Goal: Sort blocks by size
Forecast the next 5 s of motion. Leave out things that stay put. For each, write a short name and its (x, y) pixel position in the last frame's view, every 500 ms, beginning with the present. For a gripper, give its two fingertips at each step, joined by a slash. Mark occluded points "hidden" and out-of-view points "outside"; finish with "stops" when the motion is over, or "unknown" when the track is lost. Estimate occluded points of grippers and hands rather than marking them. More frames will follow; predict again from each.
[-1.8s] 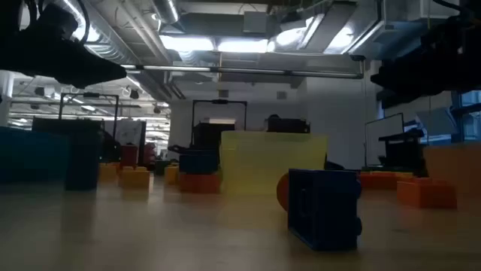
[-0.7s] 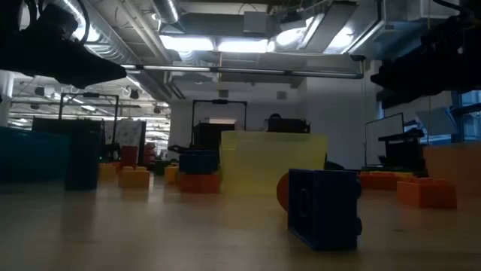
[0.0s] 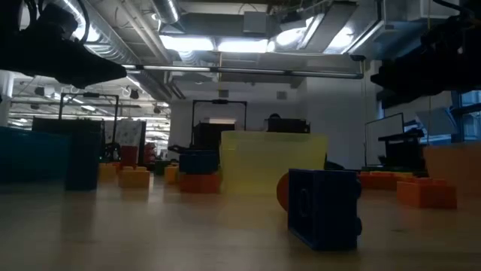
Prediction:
small red block: (129, 157) (129, 157) (129, 157) (129, 157) (129, 157) (129, 157) (129, 157) (129, 157) (129, 157) (129, 156) (123, 137)
robot's left gripper: (127, 75)/(126, 72) (127, 56)/(128, 51) (132, 60)/(136, 56) (134, 95)/(140, 93) (130, 127)/(135, 128) (126, 143)/(131, 143) (127, 143)/(131, 144) (131, 139)/(140, 138) (121, 152)/(131, 152) (119, 164)/(126, 166) (122, 134)/(127, 133)

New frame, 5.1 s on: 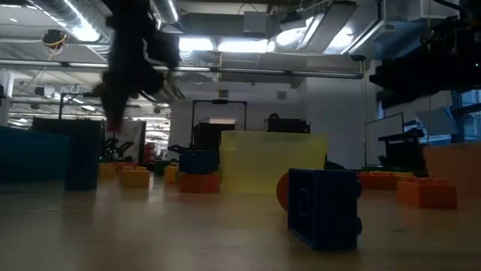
small red block: (114, 122) (60, 113) (38, 123) hidden hidden hidden hidden hidden hidden hidden hidden
long red-orange block: (123, 168) (123, 168) (123, 168) (123, 168) (123, 168) (124, 168) (126, 168) (128, 168) (130, 168) (133, 168) (164, 148)
dark green block: (163, 167) (163, 167) (163, 167) (163, 167) (163, 167) (163, 167) (163, 167) (163, 167) (163, 167) (163, 167) (176, 167)
robot's left gripper: (106, 120)/(110, 118) (42, 101)/(46, 100) (35, 114)/(40, 113) (132, 123)/(130, 125) (132, 145)/(125, 148) (130, 162)/(122, 165) (135, 162)/(127, 166) (138, 160)/(129, 164) (138, 163)/(129, 166) (140, 170)/(132, 174) (162, 156)/(161, 157)

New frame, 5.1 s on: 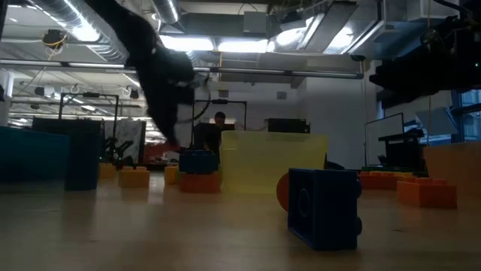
long red-orange block: (172, 143) (223, 93) (265, 111) (271, 153) (274, 170) stops
long green block: (386, 172) (386, 172) (386, 172) (386, 172) (386, 172) (386, 172) (386, 172) (374, 162) (344, 140) (314, 117) (295, 103)
robot's left gripper: (177, 144)/(177, 143) (234, 91)/(233, 85) (273, 104)/(271, 98) (277, 116)/(274, 114) (264, 99)/(266, 94) (249, 106)/(252, 103) (242, 112)/(245, 109) (242, 112)/(244, 109) (242, 112)/(244, 109) (240, 112)/(242, 110) (236, 111)/(239, 110)
robot's right gripper: (377, 71)/(371, 78) (375, 71)/(371, 78) (371, 69)/(372, 78) (377, 76)/(386, 84) (368, 113)/(382, 116) (389, 153)/(405, 153) (396, 166)/(413, 164) (402, 179)/(416, 176) (382, 165)/(390, 165) (324, 116)/(329, 120) (281, 99)/(284, 105)

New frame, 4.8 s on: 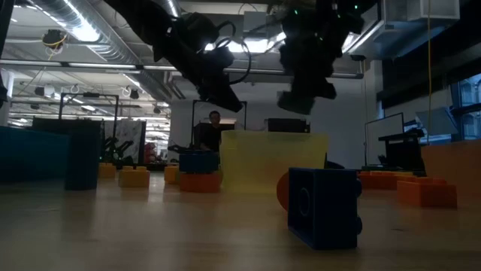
robot's left gripper: (237, 111)/(240, 109) (237, 111)/(239, 109) (235, 114)/(237, 112) (241, 116)/(244, 113) (245, 121)/(249, 118) (249, 134)/(253, 134) (251, 141)/(255, 142) (248, 143)/(253, 144) (249, 144)/(253, 145) (254, 128)/(261, 125) (276, 127)/(285, 122)
robot's right gripper: (291, 99)/(294, 105) (267, 110)/(272, 118) (283, 91)/(288, 100) (317, 50)/(321, 55) (340, 67)/(345, 71) (340, 92)/(345, 95) stops

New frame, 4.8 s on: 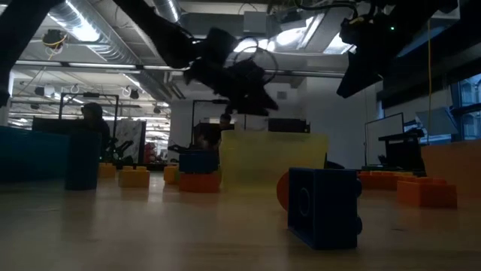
robot's left gripper: (270, 114)/(278, 109) (271, 147)/(281, 144) (267, 156)/(277, 154) (263, 153)/(274, 150) (258, 126)/(266, 123) (218, 108)/(225, 103) (202, 132)/(208, 129) (199, 140)/(203, 137) (200, 139)/(206, 136) (200, 139)/(206, 136) (201, 130)/(206, 127)
robot's right gripper: (339, 92)/(344, 94) (339, 92)/(344, 94) (339, 92)/(345, 95) (340, 92)/(344, 95) (315, 90)/(317, 90) (285, 133)/(283, 128) (268, 151)/(262, 146) (276, 167)/(267, 162) (276, 176)/(270, 172) (281, 174)/(276, 171) (288, 150)/(284, 148)

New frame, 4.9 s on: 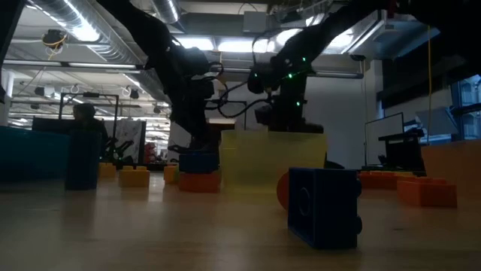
long blue block: hidden hidden hidden (265, 106) (260, 107) (259, 106) (257, 105) (256, 100) (254, 89) (253, 79) (254, 75)
robot's left gripper: (200, 137)/(206, 134) (185, 100)/(190, 95) (157, 101)/(160, 94) (149, 101)/(148, 93) (146, 98)/(140, 89) (179, 88)/(180, 77) (216, 93)/(219, 75) (225, 83)/(224, 61) (227, 76)/(225, 52) (235, 75)/(234, 49) (241, 101)/(243, 77)
robot's right gripper: (287, 157)/(283, 154) (282, 122)/(277, 120) (276, 100)/(270, 99) (278, 110)/(270, 108) (275, 109)/(260, 106) (274, 108)/(258, 107) (272, 110)/(258, 105) (270, 105)/(256, 97) (262, 89)/(250, 80) (262, 78)/(251, 66) (269, 80)/(257, 69)

